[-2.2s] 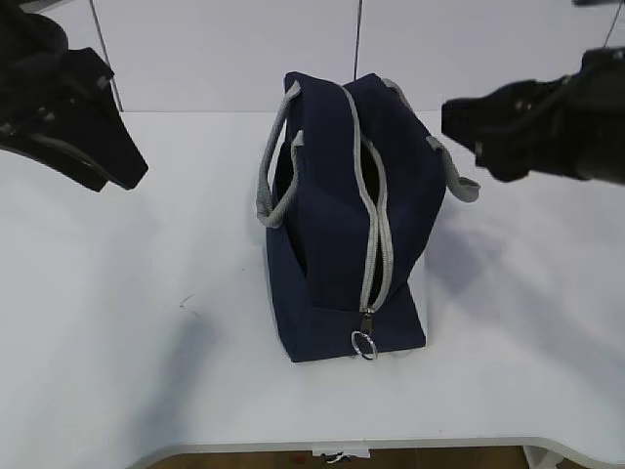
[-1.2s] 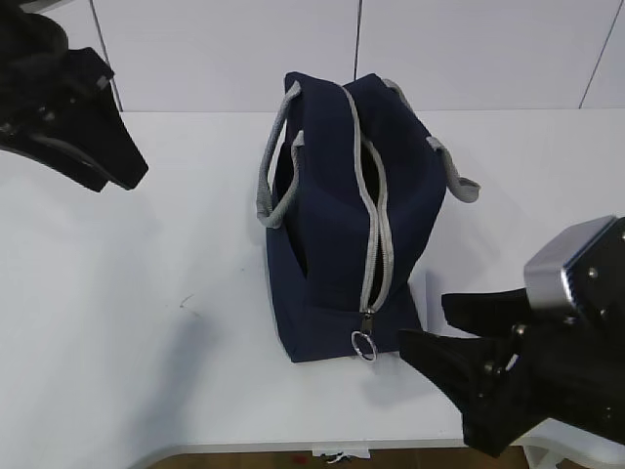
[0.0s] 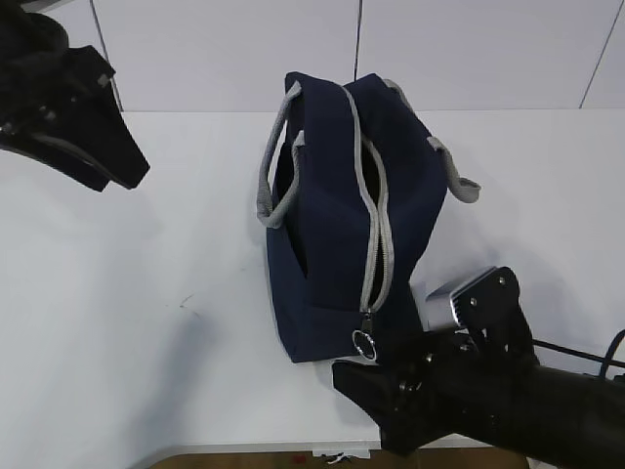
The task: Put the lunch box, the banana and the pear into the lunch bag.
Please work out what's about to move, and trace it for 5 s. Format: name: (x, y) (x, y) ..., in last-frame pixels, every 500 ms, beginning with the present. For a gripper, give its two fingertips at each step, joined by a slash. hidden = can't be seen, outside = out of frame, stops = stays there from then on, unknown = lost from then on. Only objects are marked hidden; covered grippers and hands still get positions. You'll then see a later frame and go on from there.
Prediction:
navy and white lunch bag: (352, 217) (352, 217) (352, 217) (352, 217) (351, 215) (349, 206) (346, 194) (344, 183) (344, 174) stops
robot's left gripper: (110, 179)/(139, 176) (111, 179)/(137, 176) (112, 179)/(137, 176) (112, 179)/(136, 177) (112, 179)/(136, 176) (114, 178)/(137, 176) (119, 177)/(142, 174) (133, 182)/(156, 179) (207, 174)/(233, 175) (260, 160)/(301, 162) (284, 153)/(323, 154)
robot's right gripper: (339, 377)/(373, 352) (350, 370)/(368, 358) (363, 359)/(363, 359) (373, 354)/(373, 354) (380, 330)/(380, 330) (378, 283)/(378, 283) (363, 179)/(363, 179) (365, 77)/(365, 77) (372, 61)/(372, 61) stops

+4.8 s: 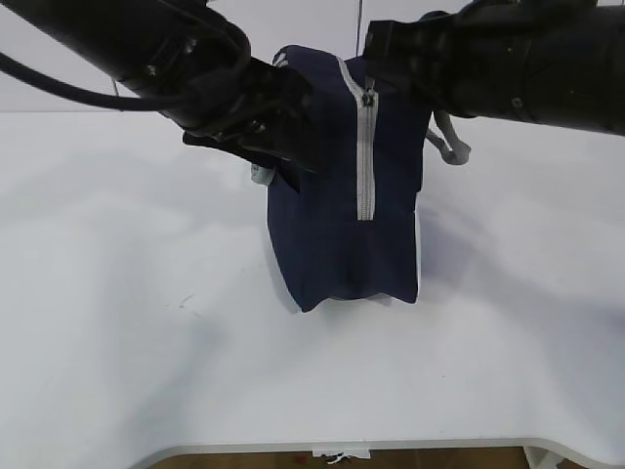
navy and white lunch bag: (345, 174) (343, 172) (324, 182) (309, 197) (297, 209) (292, 222) (292, 232) (298, 236) (298, 237) (287, 230) (270, 224)
robot's left gripper: (277, 154)/(319, 156) (299, 159)/(311, 160) (252, 169)/(253, 169) (220, 192)/(220, 192) (197, 211)/(197, 211) (191, 215)/(191, 215) (177, 90)/(213, 109) (222, 130)/(257, 149) (249, 121)/(286, 136) (272, 154)/(278, 157) (237, 125)/(238, 126)
robot's right gripper: (374, 64)/(374, 64) (372, 50)/(372, 50) (376, 31)/(376, 31) (376, 20)/(376, 20) (383, 35)/(383, 35) (385, 53)/(385, 53) (385, 64)/(385, 64) (381, 68)/(381, 68) (379, 76)/(379, 76) stops

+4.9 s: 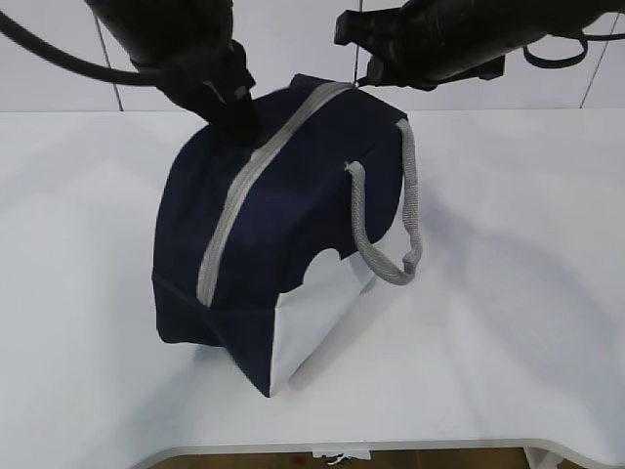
navy and white lunch bag: (278, 224) (244, 226) (221, 229) (217, 231) (216, 244) (217, 263) (215, 267) (211, 269) (202, 268) (188, 240) (188, 242)
robot's left gripper: (250, 137)/(251, 138) (207, 96)/(208, 97) (202, 100)/(203, 101) (202, 100)/(203, 101) (207, 112)/(209, 114) (201, 85)/(233, 106) (220, 72)/(255, 93) (240, 116)/(270, 136) (245, 134)/(250, 137) (217, 102)/(218, 103) (210, 92)/(211, 92)
robot's right gripper: (377, 76)/(377, 76) (373, 90)/(373, 90) (364, 136)/(364, 136) (355, 157)/(355, 157) (350, 144)/(351, 144) (348, 137)/(348, 137) (344, 136)/(344, 136) (344, 137)/(344, 137) (344, 136)/(344, 136) (340, 130)/(340, 130) (335, 144)/(335, 144)

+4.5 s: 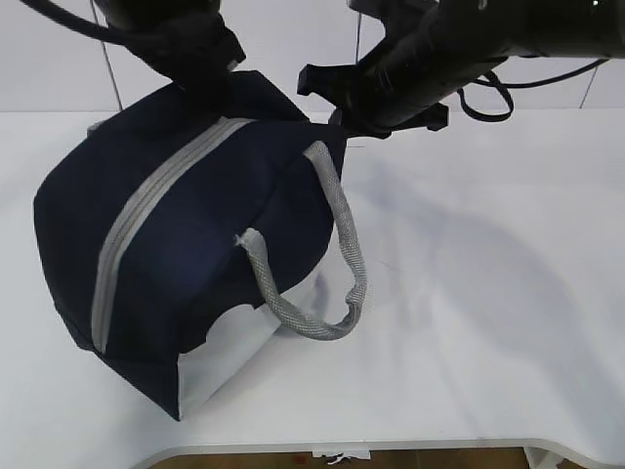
navy and white lunch bag: (187, 238) (188, 242) (188, 247) (187, 253) (178, 258) (169, 256) stops
robot's left gripper: (215, 97)/(216, 98) (210, 92)/(211, 92) (215, 102)/(215, 102) (231, 127)/(232, 128) (210, 137)/(212, 138) (180, 124)/(205, 133) (110, 31)/(143, 36) outside outside stops
robot's right gripper: (340, 131)/(340, 131) (335, 143)/(335, 143) (328, 133)/(342, 136) (347, 127)/(378, 128) (392, 133)/(425, 126) (394, 119)/(424, 112) (447, 36)/(483, 31) outside outside stops

